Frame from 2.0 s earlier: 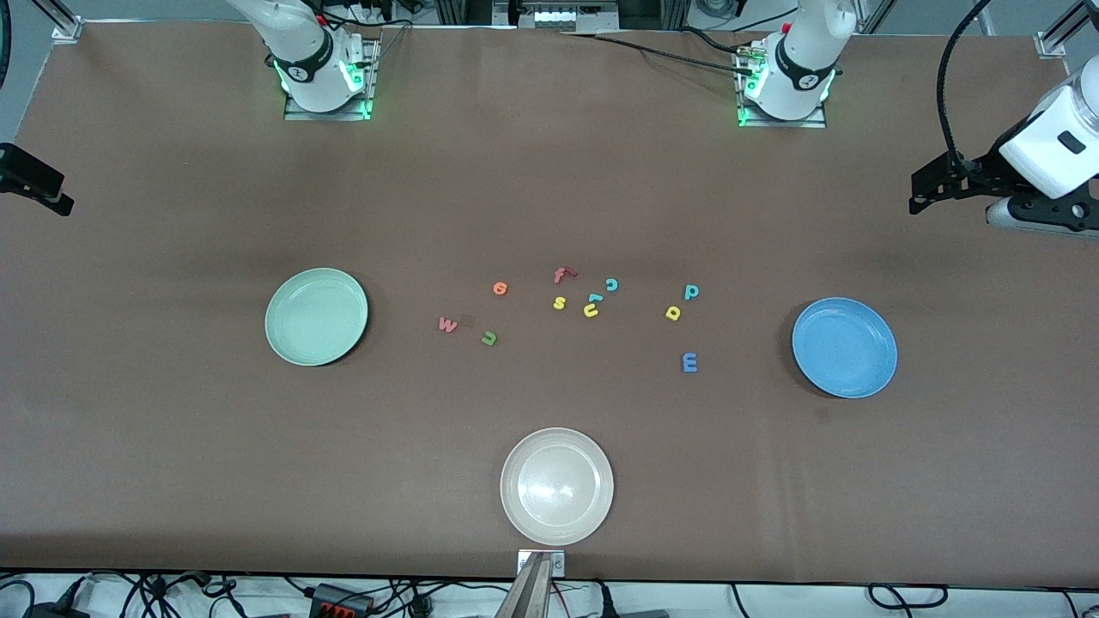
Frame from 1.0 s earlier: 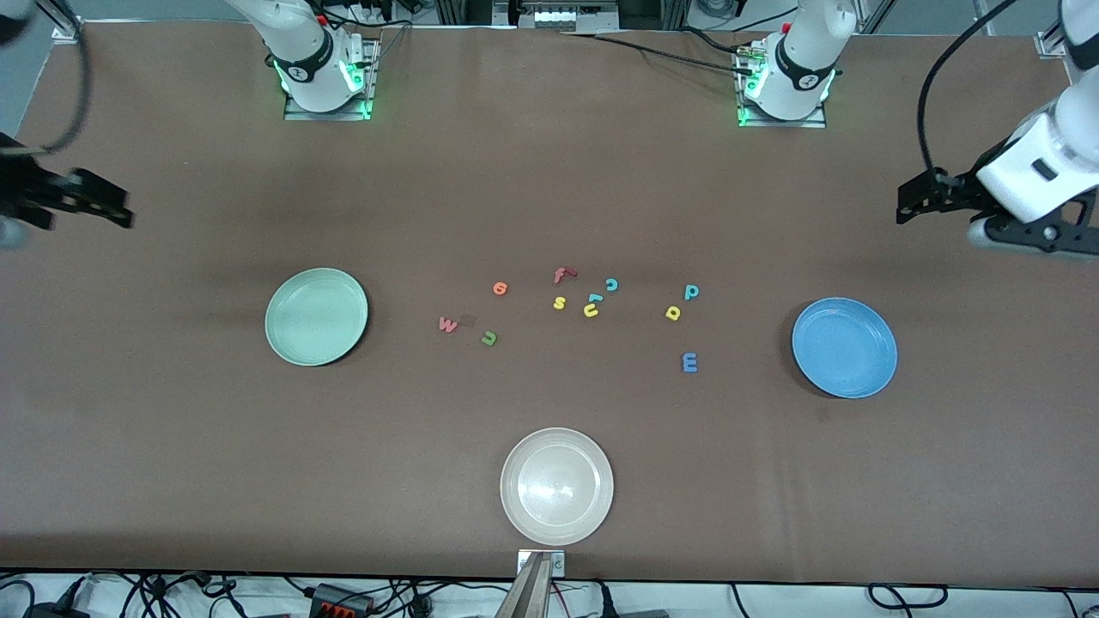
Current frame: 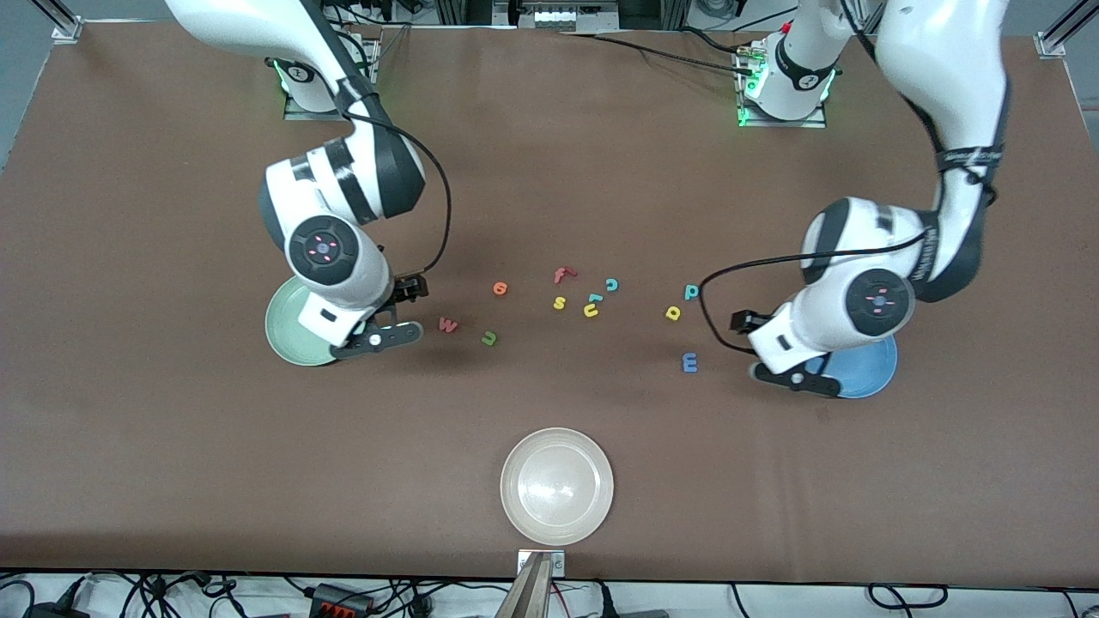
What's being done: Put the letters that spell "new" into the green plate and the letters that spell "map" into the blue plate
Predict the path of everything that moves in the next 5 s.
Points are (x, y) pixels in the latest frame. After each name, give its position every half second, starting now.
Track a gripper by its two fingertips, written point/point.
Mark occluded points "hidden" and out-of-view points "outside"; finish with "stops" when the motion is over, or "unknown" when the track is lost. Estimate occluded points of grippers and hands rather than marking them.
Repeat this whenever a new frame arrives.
blue letter m: (689, 362) (689, 362) hidden hidden hidden hidden hidden hidden (814, 350) stops
robot's left gripper: (742, 329)/(792, 340) (690, 349)/(737, 359) (667, 359)/(707, 367) (671, 360)/(703, 365) (677, 362)/(690, 364) (742, 362)/(756, 364) (813, 348)/(827, 349) (804, 345)/(831, 348) (728, 319)/(775, 330) (670, 296)/(713, 312) (661, 301)/(697, 319)
robot's right gripper: (355, 308)/(408, 297) (377, 317)/(418, 290) (413, 330)/(443, 308) (428, 330)/(453, 311) (433, 334)/(454, 318) (437, 333)/(456, 318) (438, 332)/(455, 318) (438, 333)/(453, 320) (440, 332)/(449, 323) (382, 331)/(394, 323) (295, 317)/(307, 312)

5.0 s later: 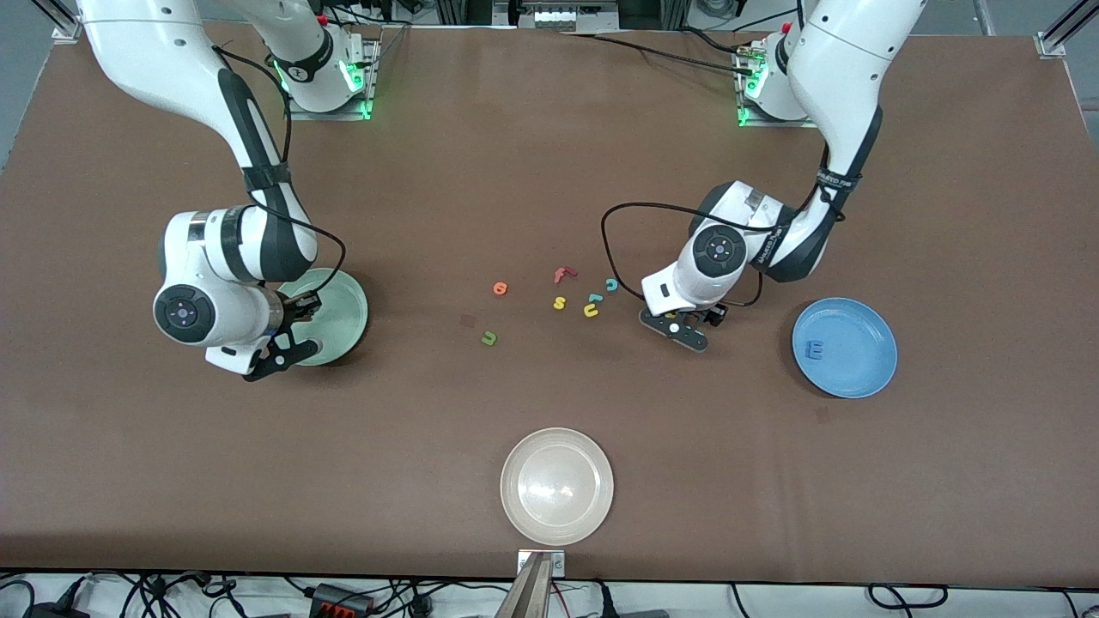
robot's left gripper: (661, 301)/(697, 319) (659, 308)/(679, 318) (679, 315)/(690, 320) (802, 336)/(817, 340) (823, 330)/(836, 332) (813, 322)/(852, 330) (757, 305)/(804, 319) (681, 287)/(725, 294) (675, 286)/(709, 290) (686, 293)/(699, 294) (725, 309)/(738, 310)
robot's right gripper: (295, 317)/(307, 312) (294, 320)/(308, 315) (298, 344)/(343, 330) (405, 345)/(453, 341) (442, 351)/(481, 363) (468, 342)/(498, 355) (477, 340)/(500, 350) (482, 335)/(503, 345) (486, 338)/(497, 343) (433, 327)/(445, 333) (347, 301)/(360, 305)

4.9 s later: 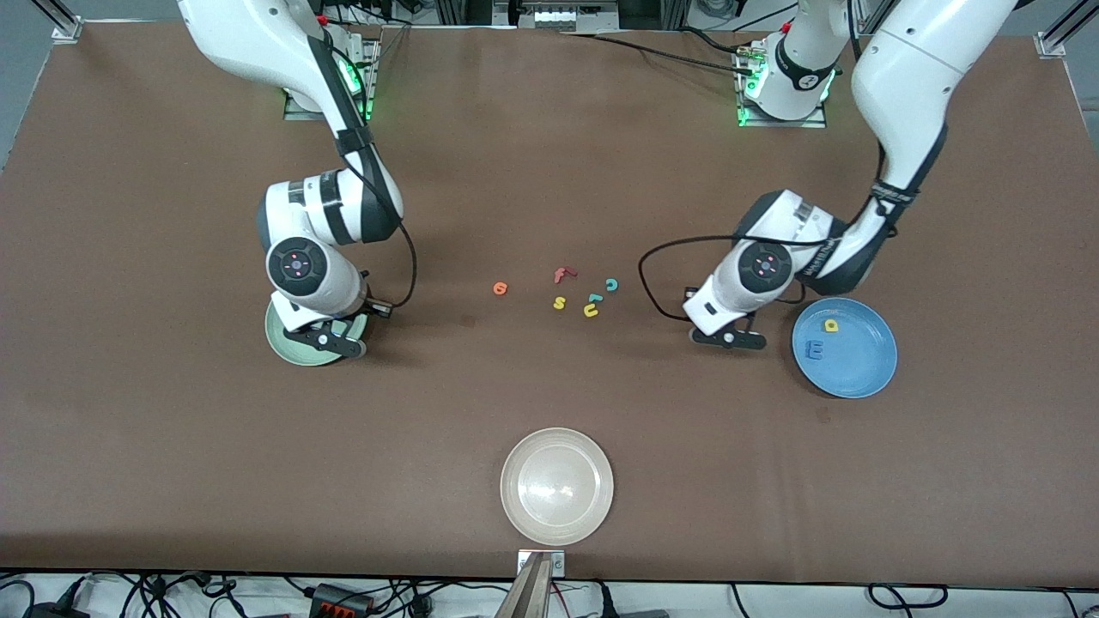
robot's left gripper: (704, 304)/(717, 306) (794, 328)/(809, 331) (848, 349)/(862, 352) (841, 355)/(874, 364) (855, 341)/(909, 356) (886, 335)/(946, 349) (918, 307)/(984, 314) (924, 273)/(992, 277) (913, 247)/(980, 250) stops
robot's right gripper: (359, 306)/(371, 310) (311, 304)/(324, 307) (319, 309)/(332, 312) (307, 313)/(351, 320) (398, 295)/(445, 303) (466, 289)/(507, 304) (479, 285)/(517, 302) (482, 283)/(513, 298) (490, 284)/(510, 294) (498, 287)/(509, 292) (402, 307)/(414, 313)

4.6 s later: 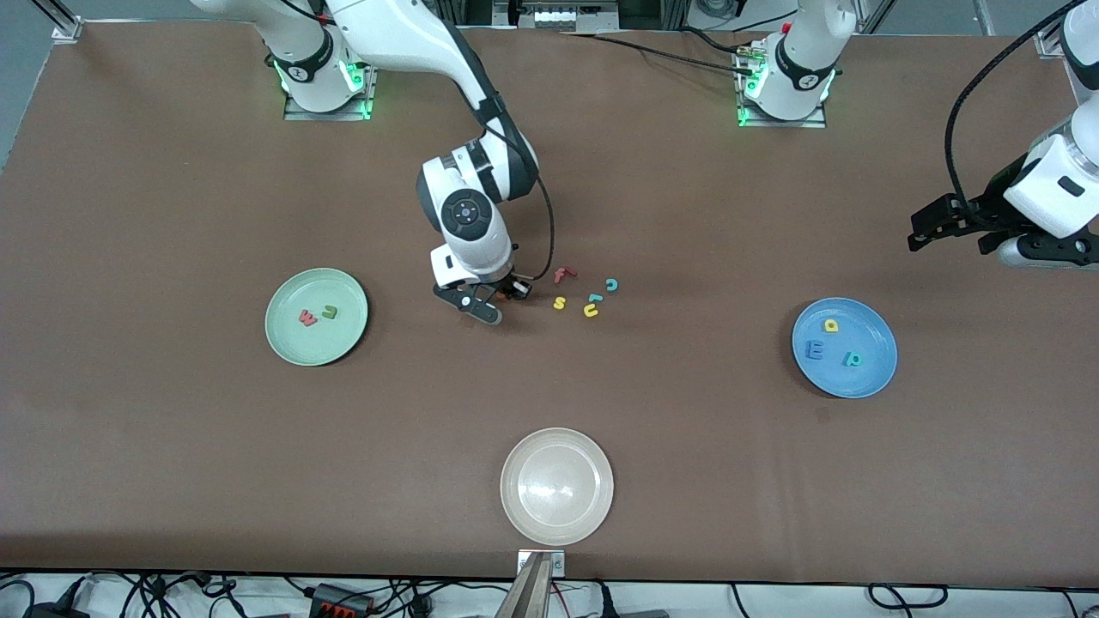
robot's right gripper: (496, 289)/(507, 295) (378, 310)/(391, 315) (333, 302)/(346, 305) (320, 304)/(333, 307) (336, 309)/(348, 312) (333, 309)/(356, 315) (250, 292)/(303, 304) (230, 280)/(288, 291) (250, 289)/(309, 301) (145, 285)/(215, 296) outside/(45, 232)

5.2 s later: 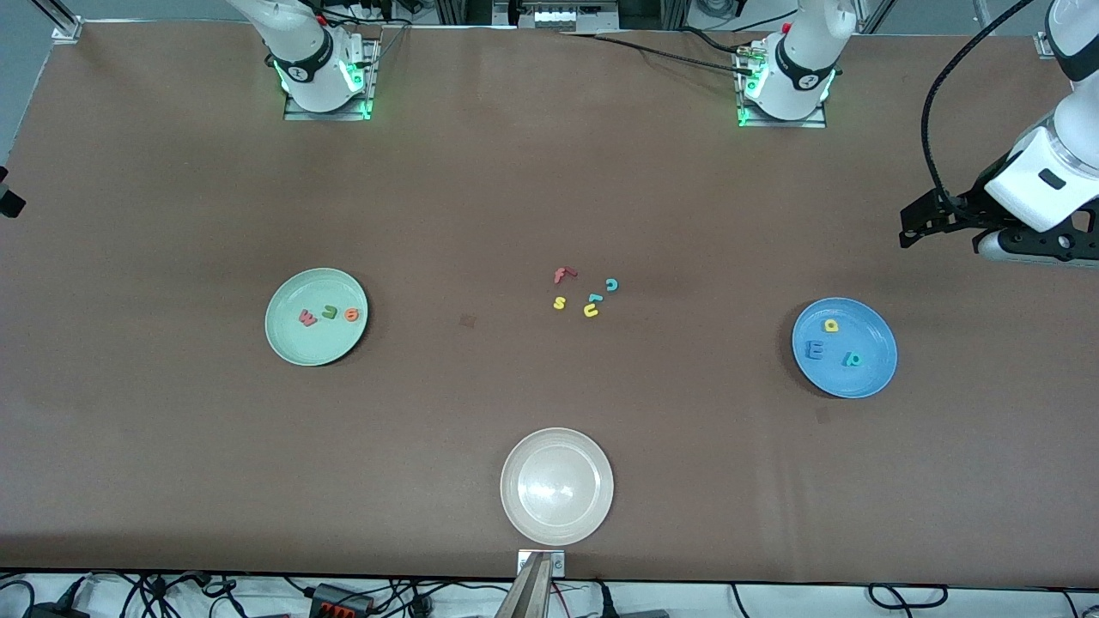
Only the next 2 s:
robot's right gripper: outside/(20, 213) outside/(45, 210) outside/(57, 201) outside/(54, 199) outside/(44, 197)

